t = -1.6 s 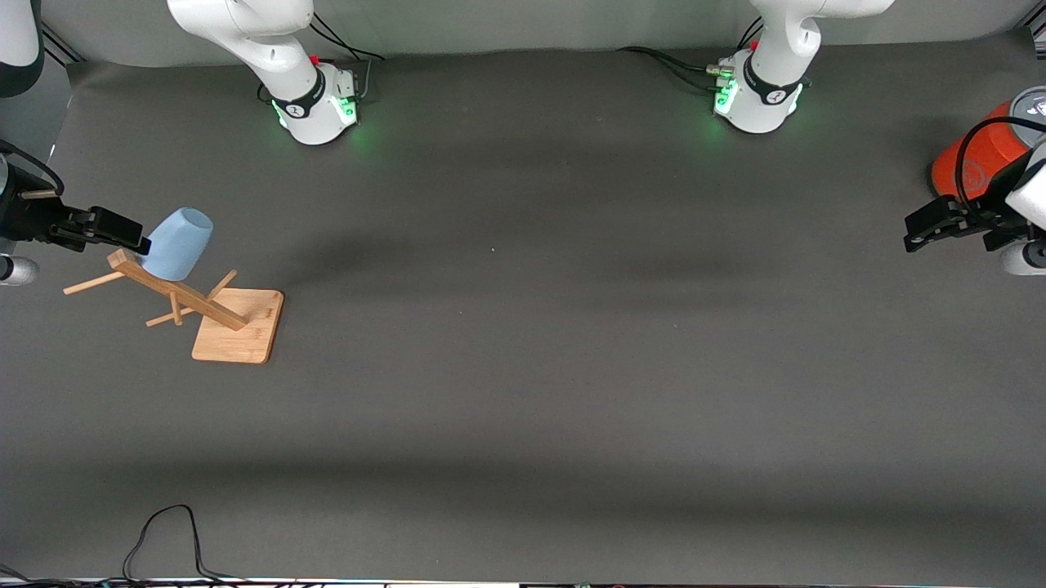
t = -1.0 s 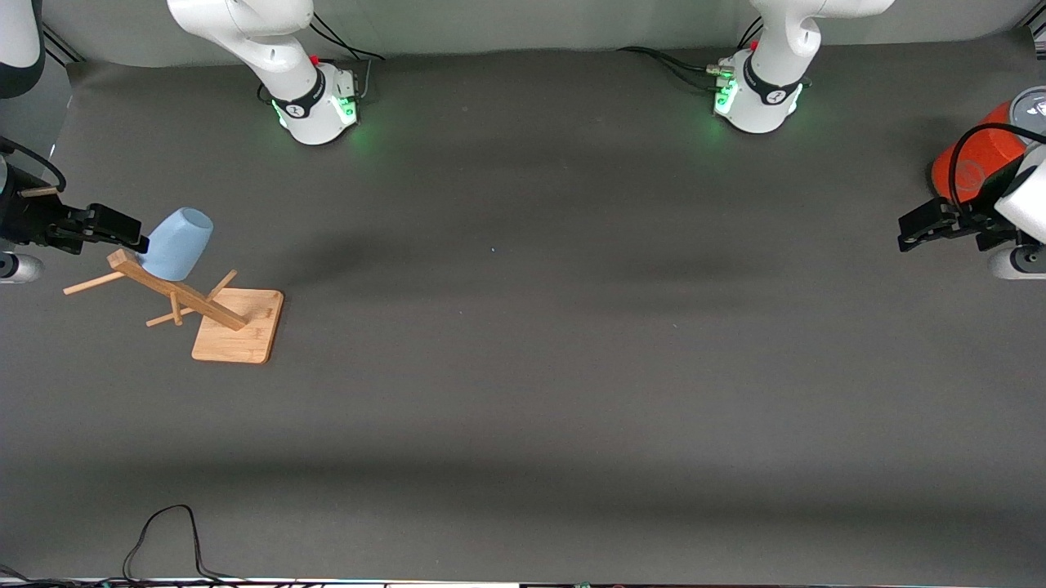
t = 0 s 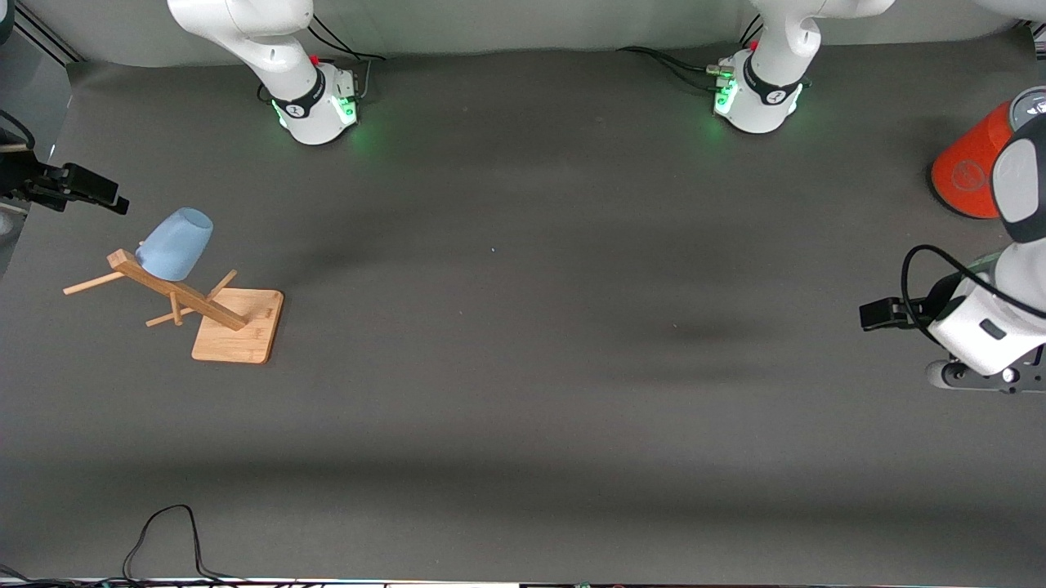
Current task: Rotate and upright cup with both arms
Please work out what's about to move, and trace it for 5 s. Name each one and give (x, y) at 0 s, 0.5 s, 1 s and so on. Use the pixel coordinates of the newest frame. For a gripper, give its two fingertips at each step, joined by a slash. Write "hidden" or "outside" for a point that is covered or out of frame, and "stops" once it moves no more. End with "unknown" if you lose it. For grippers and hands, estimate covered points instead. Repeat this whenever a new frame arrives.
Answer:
light blue cup: (177, 243) (177, 243) (177, 243) (177, 244) (178, 245) (178, 247) (185, 225) (248, 201) (351, 203) (449, 226) (547, 249)
robot's right gripper: (67, 205)/(124, 210) (93, 204)/(129, 237) (128, 215)/(152, 255) (163, 231)/(185, 268) (172, 234)/(194, 271) (175, 237)/(194, 268) (172, 218)/(192, 249) (230, 191)/(247, 225) (371, 181)/(384, 221) (498, 212)/(503, 251) (556, 237)/(555, 272)

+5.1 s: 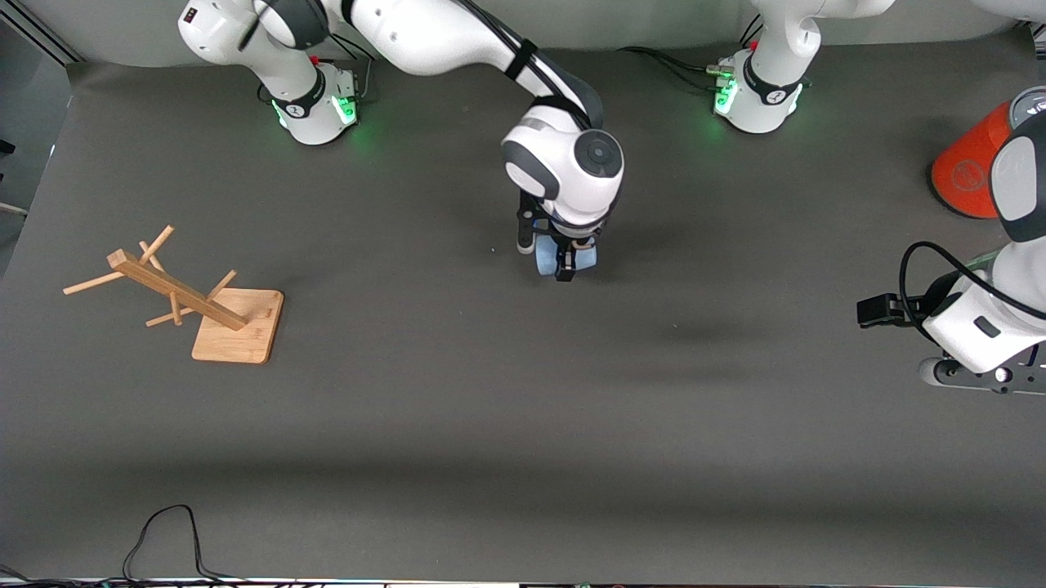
light blue cup: (567, 253) (570, 262) (573, 270) (574, 278) (574, 277) (574, 271) stops
robot's left gripper: (865, 322)/(934, 326) (865, 321)/(934, 326) (865, 321)/(934, 326) (862, 319)/(932, 324) (852, 316)/(921, 322) (838, 314)/(906, 322) (747, 300)/(814, 303) (613, 270)/(673, 262) (544, 277)/(596, 270) (516, 293)/(559, 298) (536, 291)/(573, 303)
robot's right gripper: (559, 241)/(558, 274) (564, 258)/(562, 290) (566, 257)/(563, 295) (566, 256)/(564, 294) (541, 213)/(542, 259) (419, 206)/(440, 258) (237, 210)/(278, 254) (119, 222)/(169, 246) (73, 257)/(132, 260) (63, 267)/(125, 267) (65, 267)/(126, 267)

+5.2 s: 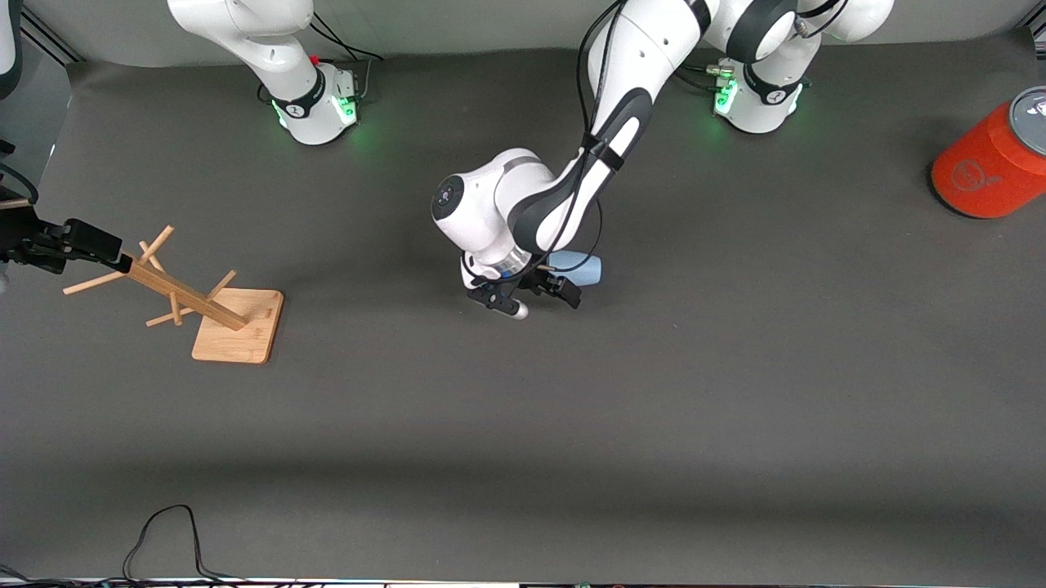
light blue cup: (574, 268) (574, 268) (574, 268) (574, 269) (574, 269) (574, 269) (570, 266) (565, 261) hidden hidden (597, 340)
robot's left gripper: (541, 291)/(575, 303) (552, 291)/(583, 306) (551, 290)/(582, 306) (547, 268)/(581, 281) (535, 257)/(572, 268) (539, 261)/(573, 271) (554, 268)/(572, 276) (565, 275)/(568, 277) (606, 312)/(610, 313) (631, 351)/(636, 353) (615, 356)/(619, 357)

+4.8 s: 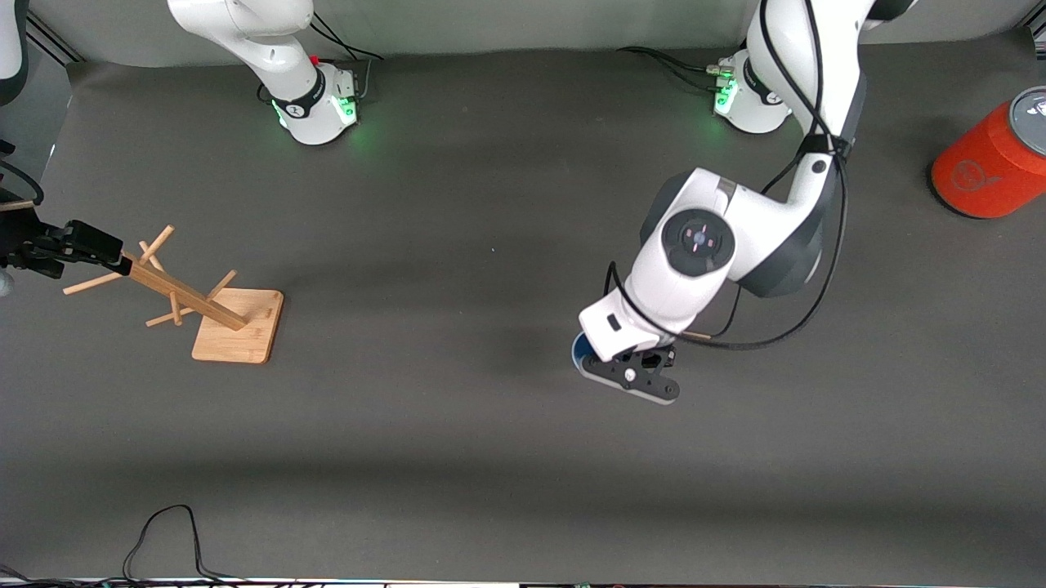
light blue cup: (600, 348) (593, 329) (586, 318) (579, 315) (574, 311) (572, 305) stops
robot's left gripper: (613, 362)/(618, 364) (614, 338)/(618, 340) (597, 333)/(601, 334) (590, 327)/(593, 328) (584, 322)/(588, 323) (581, 317)/(585, 318) (571, 313)/(592, 319) (566, 304)/(610, 316) (605, 307)/(660, 314) (777, 316)/(844, 317) (862, 279)/(933, 277)

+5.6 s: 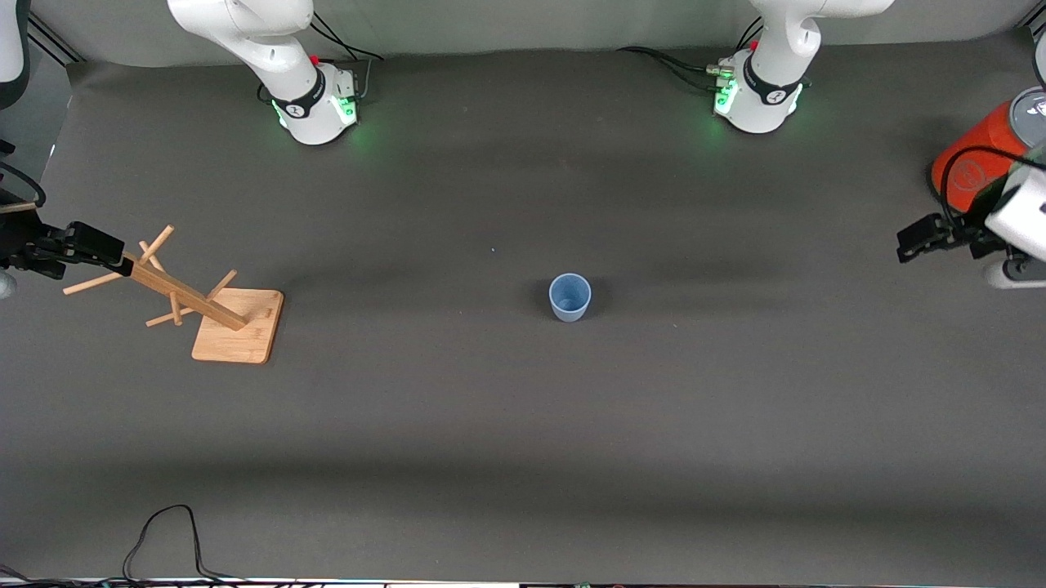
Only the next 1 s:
robot's left gripper: (903, 257)/(970, 253) (931, 238)/(1000, 233) (928, 234)/(999, 230)

